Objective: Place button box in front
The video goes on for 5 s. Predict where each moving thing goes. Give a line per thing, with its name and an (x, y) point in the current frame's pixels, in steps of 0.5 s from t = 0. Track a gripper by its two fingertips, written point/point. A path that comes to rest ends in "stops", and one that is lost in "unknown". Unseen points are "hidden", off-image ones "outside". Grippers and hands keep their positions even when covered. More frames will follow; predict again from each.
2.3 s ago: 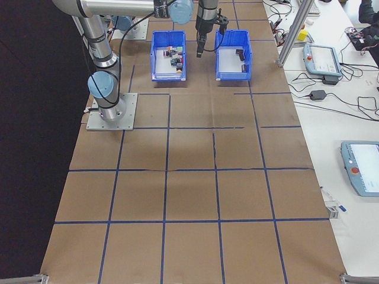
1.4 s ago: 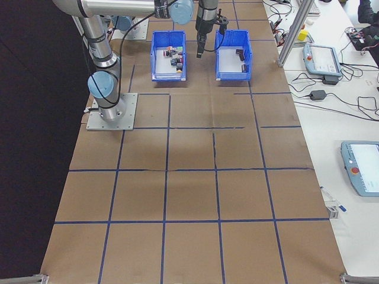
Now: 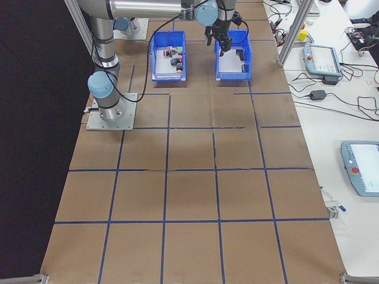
blue bin with colored buttons: (169, 56) (169, 56) (169, 56) (169, 56) (169, 56) (169, 56) (169, 56) (169, 56) (170, 55) (176, 52) (184, 49)
blue bin with dark cylinders: (233, 55) (233, 55) (233, 55) (233, 55) (233, 55) (233, 55) (233, 55) (238, 54) (243, 54) (243, 72) (241, 88)
robot's left gripper: outside outside/(180, 1) (163, 7)/(170, 13) (151, 18)/(163, 21) (146, 28)/(159, 29) (148, 34)/(162, 35) (152, 41)/(165, 42) (152, 47)/(163, 48) (159, 50)/(160, 50) (158, 52)/(158, 52) (170, 43)/(170, 43)
robot's right gripper: (209, 46)/(221, 56) (214, 41)/(229, 47) (213, 34)/(228, 36) (210, 36)/(225, 37) (211, 43)/(225, 43) (212, 50)/(224, 50) (218, 50)/(220, 50) (221, 47)/(222, 47) (227, 47)/(228, 47) (230, 63)/(232, 63) (220, 81)/(222, 81)

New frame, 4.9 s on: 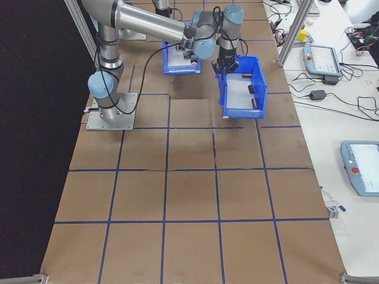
blue bin with colored buttons: (182, 49) (199, 50) (216, 51) (229, 52) (232, 55) stops
blue bin with dark cylinders: (243, 87) (232, 91) (222, 96) (214, 99) (214, 99) (212, 99) (207, 97) (198, 92) (190, 86) (183, 79) (179, 70)
robot's left gripper: (166, 45)/(166, 45) (191, 36)/(191, 36) (207, 43)/(207, 43) (213, 50)/(213, 50) (216, 52)/(218, 52) (211, 51)/(225, 50) (216, 41)/(229, 39) (207, 22)/(221, 24) (197, 7)/(207, 13) outside/(194, 8) outside/(187, 1)
robot's right gripper: (222, 79)/(224, 79) (206, 88)/(208, 88) (195, 89)/(196, 89) (193, 89)/(195, 90) (193, 89)/(195, 89) (192, 90)/(194, 90) (186, 89)/(188, 89) (176, 85)/(178, 85) (171, 77)/(173, 77) (166, 70)/(168, 70) (162, 61)/(164, 61)

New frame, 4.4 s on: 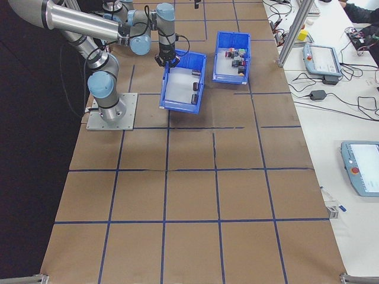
blue bin with dark cylinders: (184, 82) (180, 73) (176, 64) stops
robot's left gripper: (191, 1)/(196, 9) outside/(188, 5) outside stops
robot's right gripper: (168, 72)/(169, 72) (163, 63)/(165, 63) (161, 57)/(163, 57) (160, 56)/(162, 56) (153, 55)/(167, 55) (154, 53)/(168, 53) (159, 47)/(174, 47) (172, 49)/(187, 52) (187, 52)/(199, 58) (193, 48)/(196, 60) (188, 43)/(187, 55)

